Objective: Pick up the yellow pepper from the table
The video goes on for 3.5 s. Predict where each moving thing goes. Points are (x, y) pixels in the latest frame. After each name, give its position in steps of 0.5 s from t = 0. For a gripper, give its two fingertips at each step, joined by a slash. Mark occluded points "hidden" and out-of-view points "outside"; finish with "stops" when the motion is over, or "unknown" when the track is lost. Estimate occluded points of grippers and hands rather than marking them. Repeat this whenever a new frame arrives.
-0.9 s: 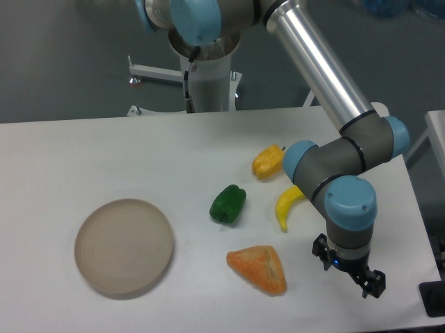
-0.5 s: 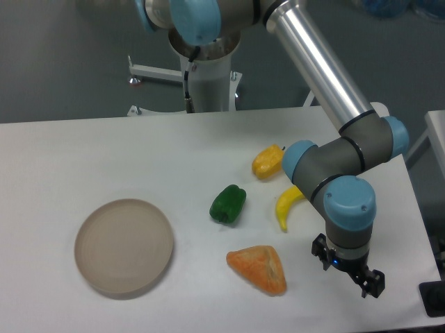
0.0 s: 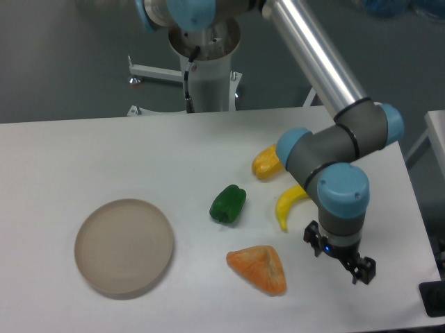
gripper: (356, 281)/(321, 256) (337, 245)/(302, 221) (305, 199)/(273, 178) (286, 167)/(260, 143) (284, 162)/(261, 138) (283, 164)/(259, 141) (283, 168)/(260, 144) (279, 164)/(266, 150)

